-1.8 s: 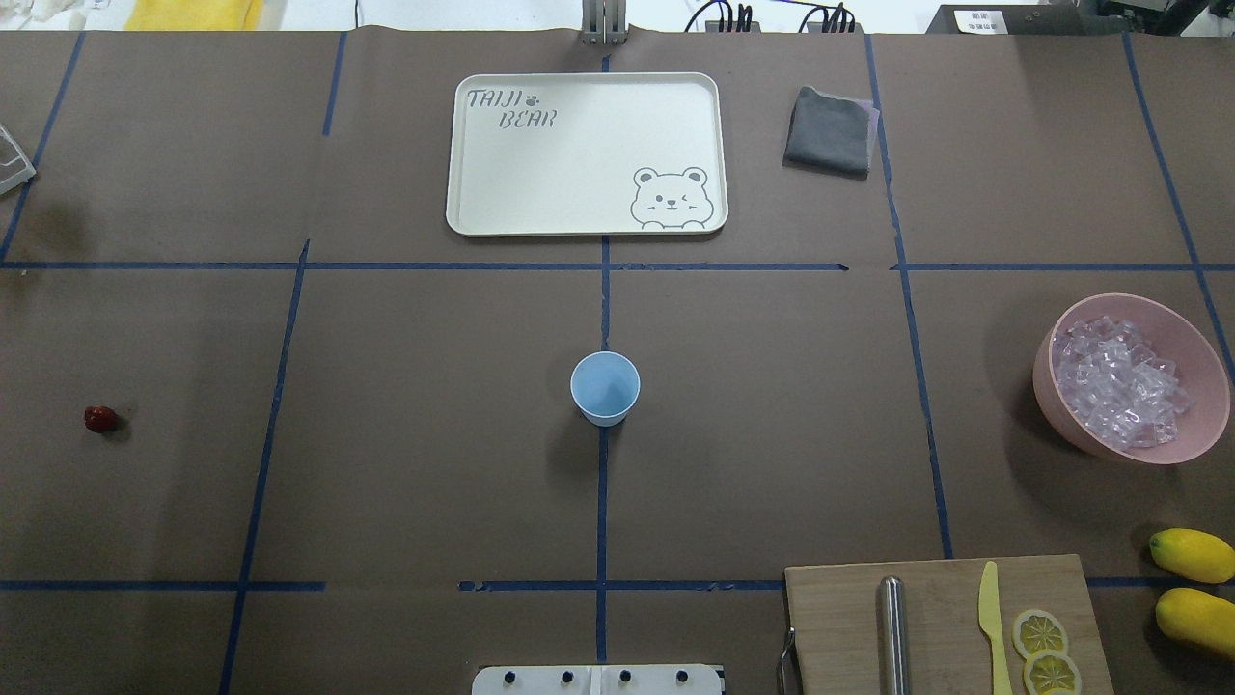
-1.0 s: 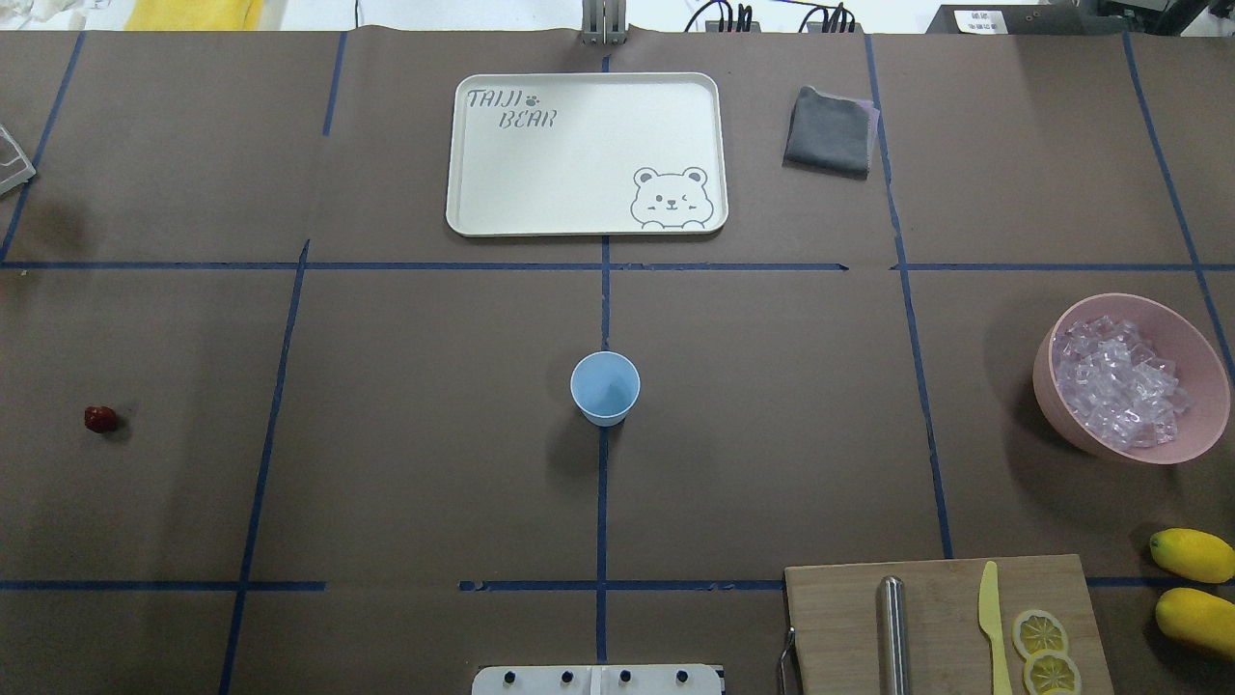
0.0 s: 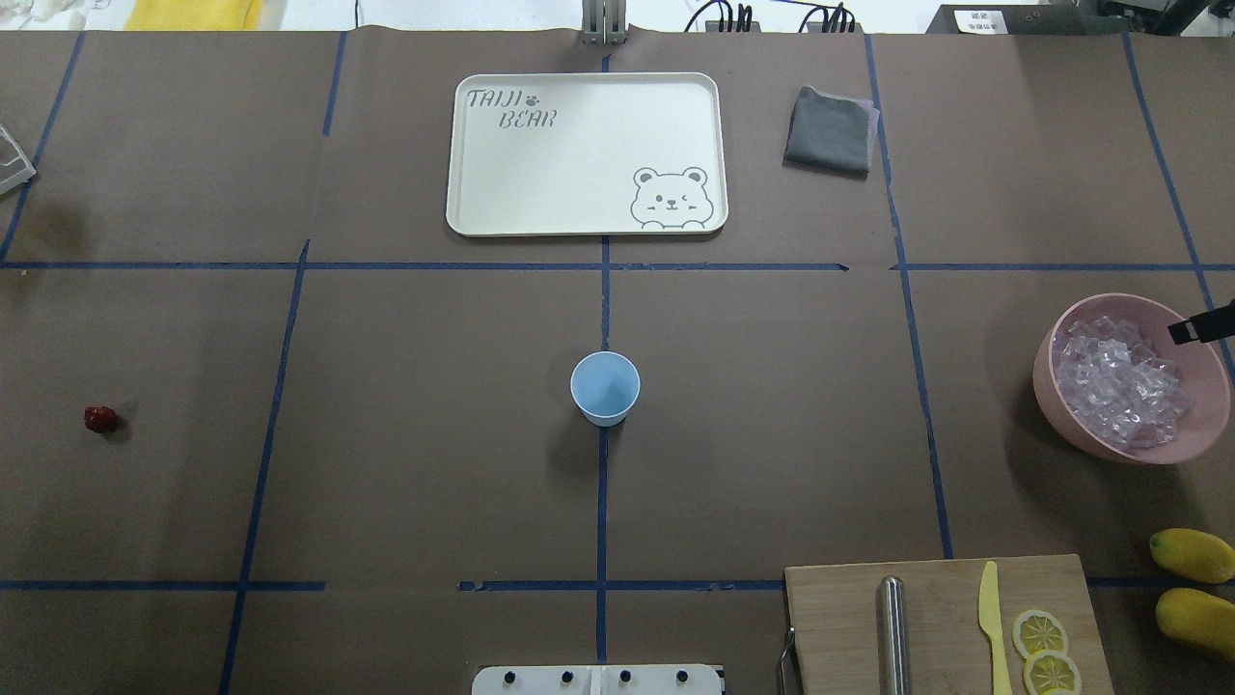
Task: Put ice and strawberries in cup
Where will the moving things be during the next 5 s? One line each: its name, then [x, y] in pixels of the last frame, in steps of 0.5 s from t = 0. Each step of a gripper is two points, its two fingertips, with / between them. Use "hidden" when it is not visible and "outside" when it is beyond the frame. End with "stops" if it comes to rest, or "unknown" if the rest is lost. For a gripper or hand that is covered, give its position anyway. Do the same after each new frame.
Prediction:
clear ice cube: [1154, 384] [1154, 384] [1154, 384] [1154, 384] [1154, 384] [1161, 358] [1135, 317] [989, 298] [833, 324] [690, 351] [609, 365]
right gripper: [1175, 336]/[1231, 328] [1146, 359]/[1203, 353] [1127, 376]/[1185, 370] [1132, 391]/[1186, 385] [1139, 396]/[1178, 391] [1152, 367]/[1177, 363] [1128, 329]/[1153, 323] [983, 310]/[1008, 304] [823, 335]/[850, 329] [676, 358]/[705, 355] [590, 363]/[626, 362]

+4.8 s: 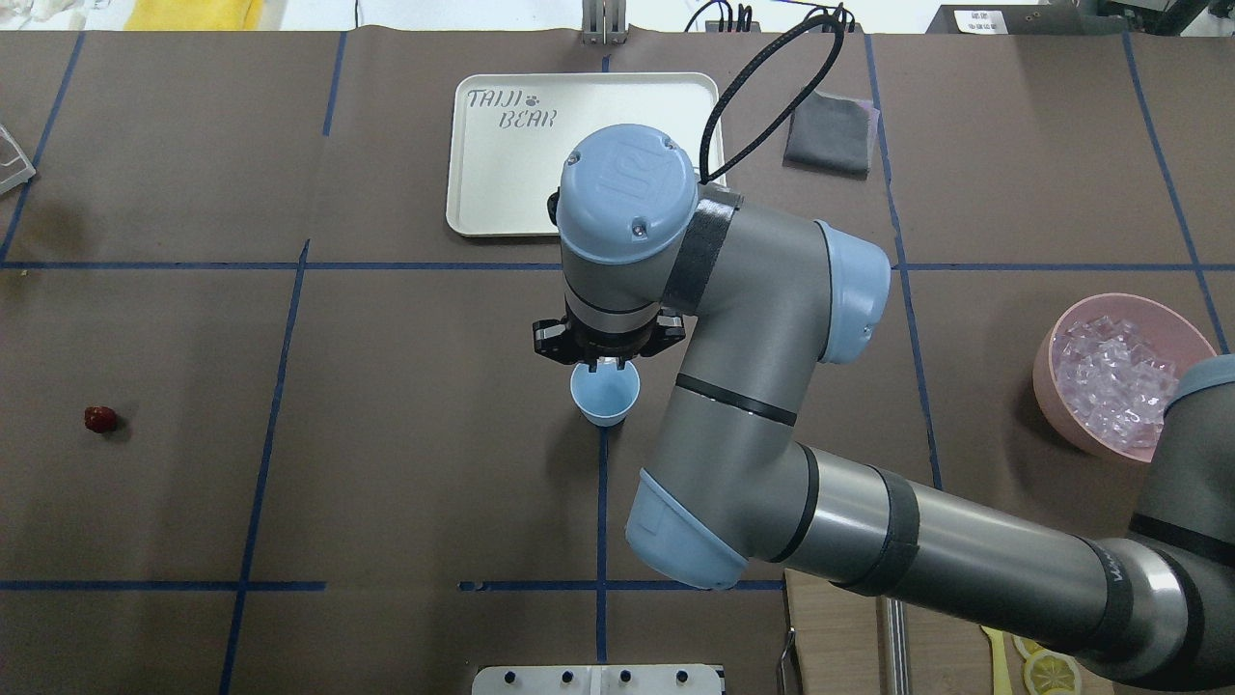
clear ice cube: [608, 361] [610, 374] [612, 386] [614, 399] stops
right gripper: [592, 365]/[621, 365] [586, 359]/[635, 356] [580, 352]/[648, 347] [573, 346]/[661, 338] [663, 293]/[751, 278] [866, 259]/[945, 233] [1011, 274]/[1081, 250] [1107, 313]/[1170, 296] [1098, 332]/[1158, 320] [1084, 353]/[1139, 343] [1081, 361]/[1133, 352]

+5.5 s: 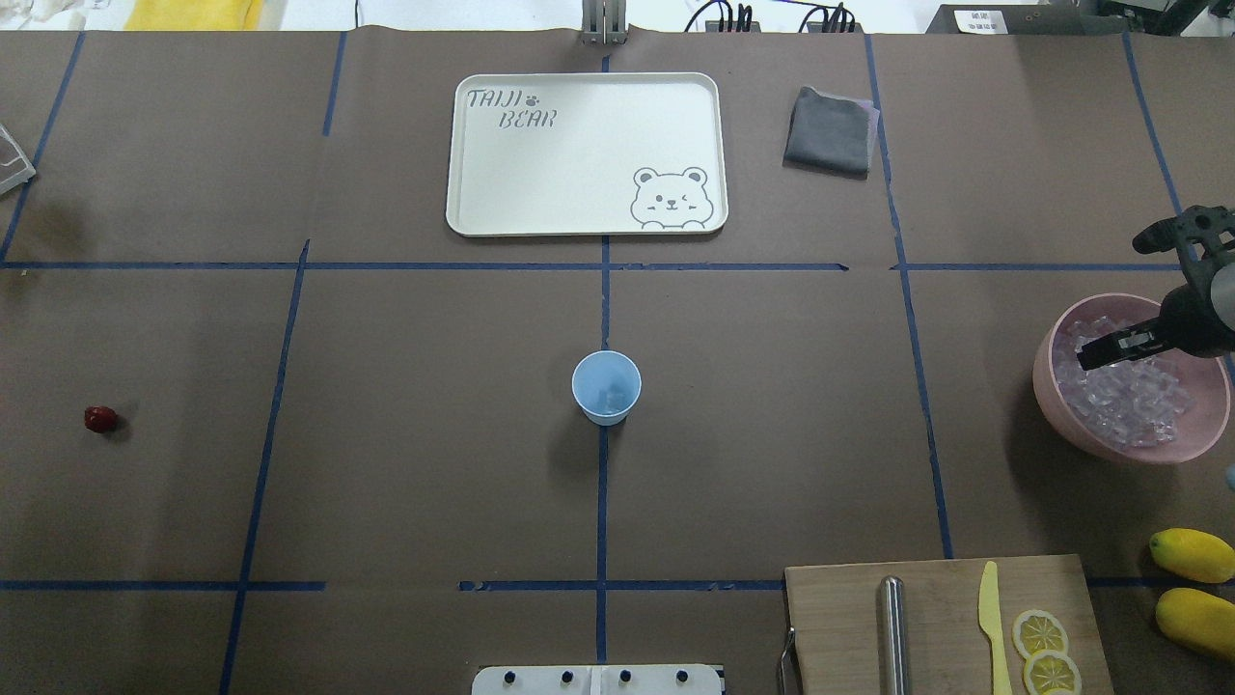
clear ice cube: [1108, 361] [1108, 360] [1106, 341] [1086, 305] [967, 285] [786, 319] [655, 353] [605, 378] [604, 385] stops
right gripper: [1084, 363]/[1131, 353] [1091, 359]/[1124, 352] [1091, 338]/[1119, 332] [1071, 302]/[1098, 295] [953, 285]/[981, 276] [772, 317]/[802, 310] [640, 352]/[671, 349] [590, 375]/[620, 375] [588, 380]/[620, 380] [582, 370]/[633, 368] [574, 344]/[661, 340]

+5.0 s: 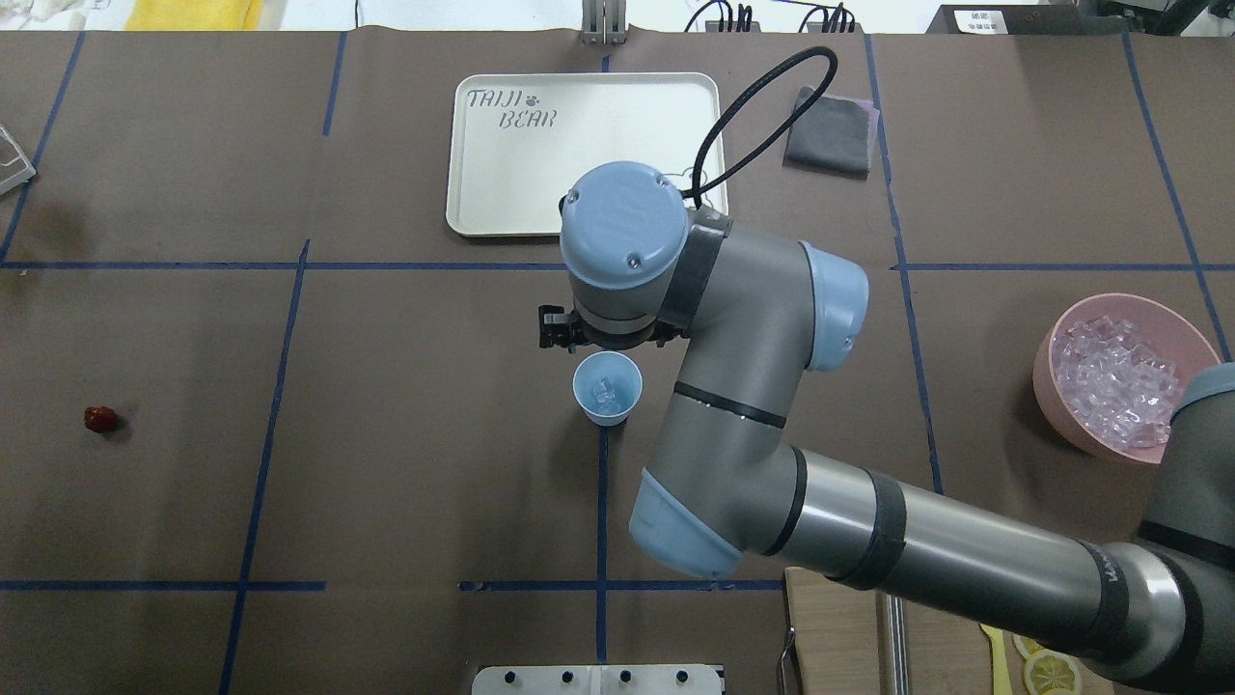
right gripper: [571, 347]/[658, 344] [670, 326]/[755, 319] [845, 336]/[918, 324] [1019, 345]/[1082, 329] [1094, 359]/[1153, 346] [1088, 363]/[1145, 354] [1077, 377]/[1131, 369] [1080, 386]/[1131, 377] [1083, 396]/[1131, 386] [1090, 394]/[1119, 388] [1109, 386]/[1136, 382]

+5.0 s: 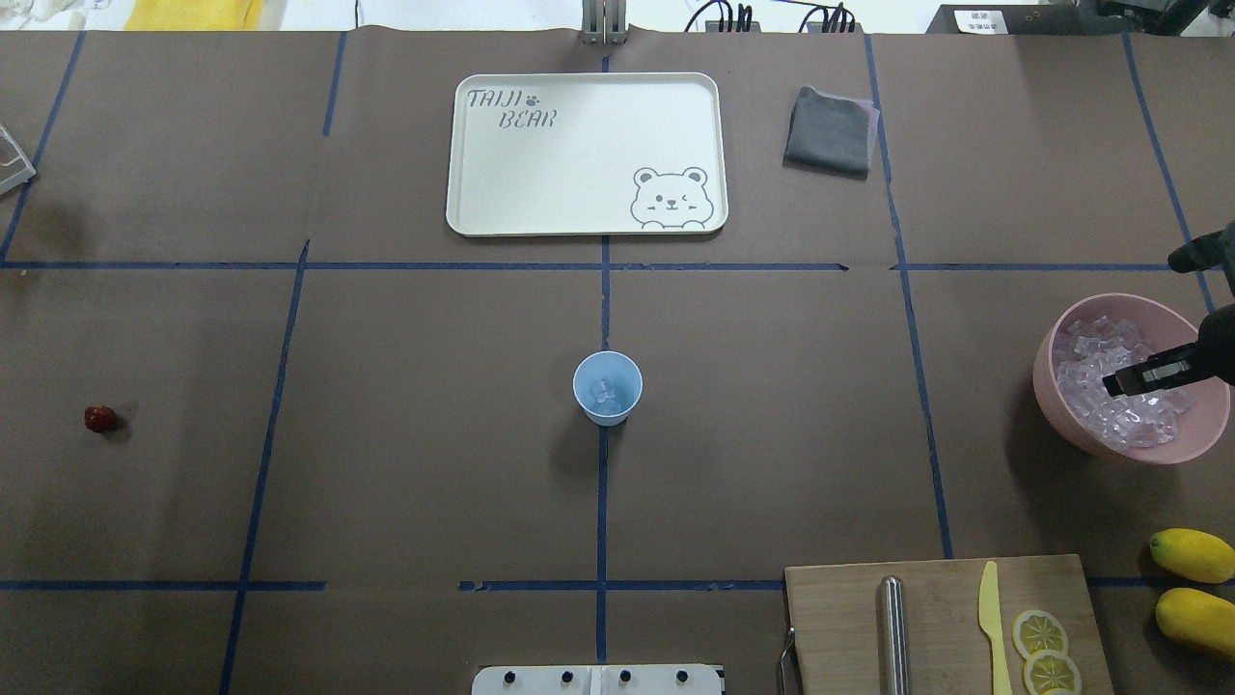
clear ice cube: [1125, 396] [1088, 359] [910, 310] [744, 348] [646, 363] [613, 373] [610, 385] stops
right gripper: [1110, 388]/[1137, 384] [1075, 352]/[1102, 346] [896, 306]/[925, 299] [730, 346]/[759, 340] [632, 360]/[662, 358] [597, 369]/[628, 369] [595, 381]/[625, 381] [576, 382]/[643, 381] [668, 313]/[746, 303] [783, 229]/[867, 209] [1040, 192]/[1114, 160]

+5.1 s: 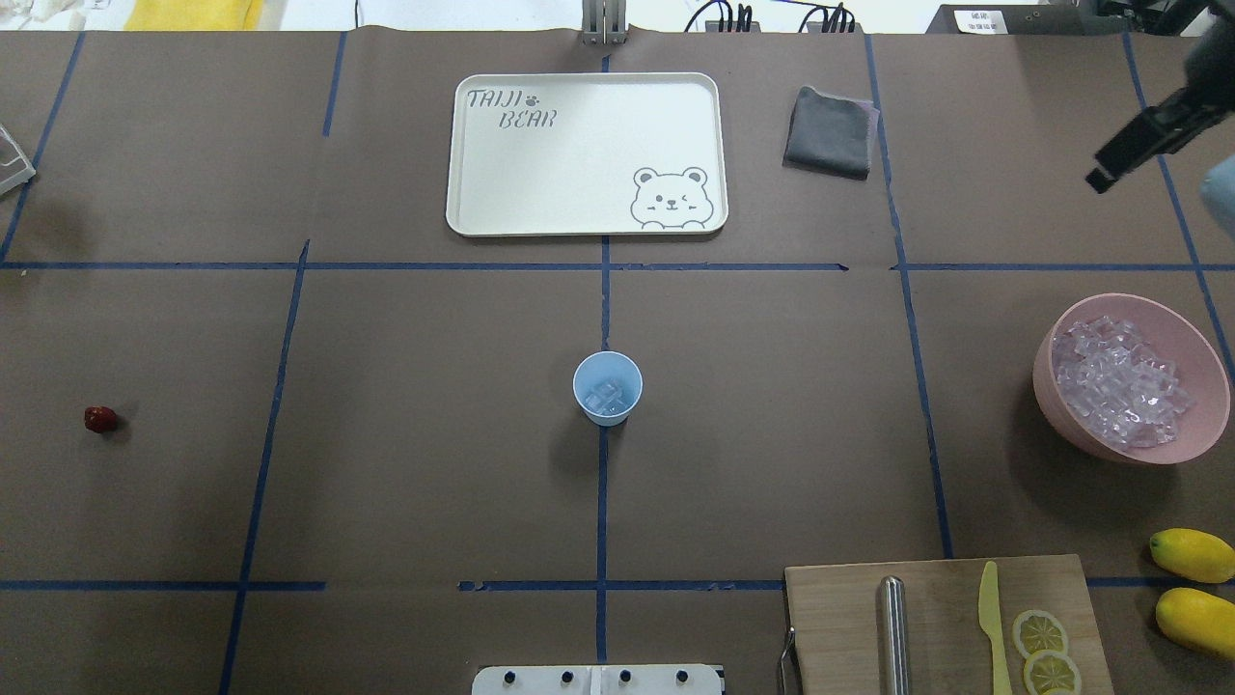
left gripper: outside outside outside outside [100, 355]/[42, 346] [110, 366]/[53, 356] [120, 385]/[67, 377] [131, 406]/[81, 399] [132, 422]/[92, 415] [129, 427]/[98, 422] [131, 429]/[102, 423]

